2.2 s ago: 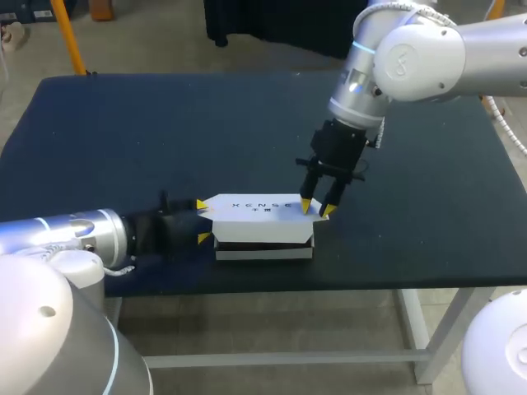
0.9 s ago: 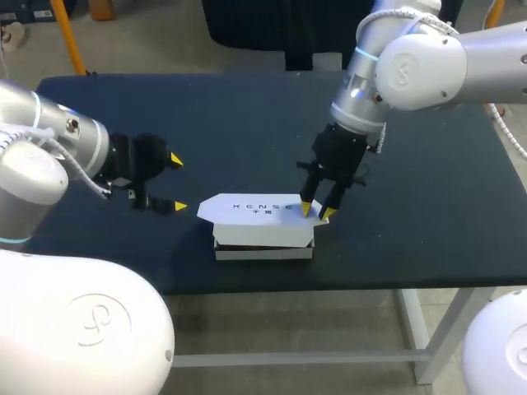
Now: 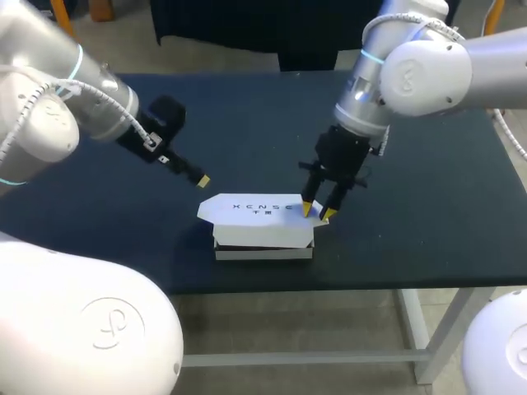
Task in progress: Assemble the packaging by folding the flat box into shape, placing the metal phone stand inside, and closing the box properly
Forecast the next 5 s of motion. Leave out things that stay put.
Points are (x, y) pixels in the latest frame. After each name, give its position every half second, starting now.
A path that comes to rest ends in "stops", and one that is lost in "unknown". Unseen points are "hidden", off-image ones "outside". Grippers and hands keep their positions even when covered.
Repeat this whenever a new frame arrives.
robot's left gripper: (189, 170) (193, 172) (201, 175) (204, 181) (217, 199) (216, 208) (216, 214) (218, 217) (219, 219) (215, 221) (214, 225)
robot's right gripper: (318, 214) (317, 214) (317, 214) (317, 213) (317, 214) (316, 216) (315, 217) (316, 219) (317, 223) stops

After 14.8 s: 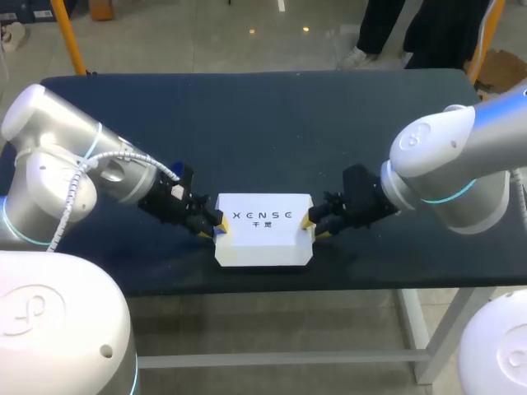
robot's left gripper: (215, 229) (216, 228) (217, 229) (217, 229) (218, 229) (217, 229) (217, 228) (216, 225) (217, 223) (218, 221) (219, 217)
robot's right gripper: (315, 228) (314, 228) (312, 229) (314, 227) (314, 226) (315, 226) (315, 225) (314, 221) (314, 218) (314, 215) (314, 213)

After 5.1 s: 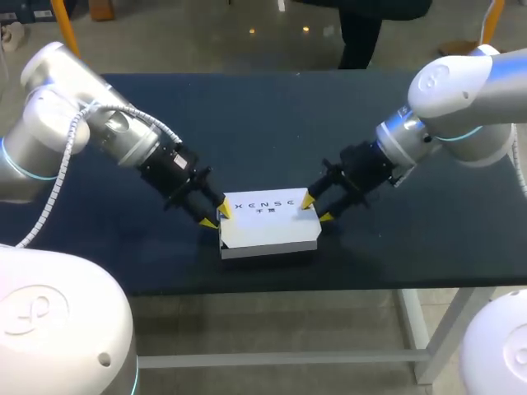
robot's left gripper: (219, 217) (220, 216) (219, 215) (218, 210) (218, 206) (218, 202) (216, 199) (216, 197) (216, 196) stops
robot's right gripper: (315, 212) (315, 212) (315, 211) (314, 206) (314, 203) (313, 201) (311, 198) (309, 196) (309, 196) stops

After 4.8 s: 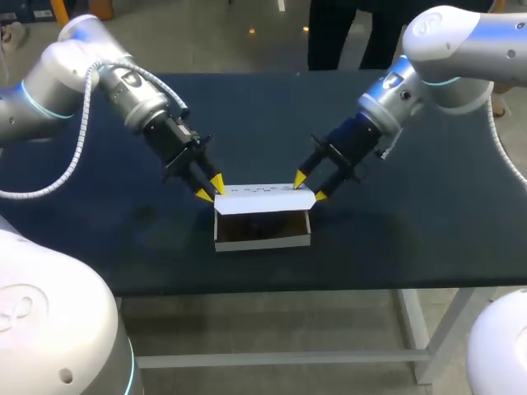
robot's right gripper: (306, 193) (306, 192) (304, 189) (302, 187) (300, 186) (299, 186) (299, 184) (299, 185) (300, 185) (300, 188) (299, 195)

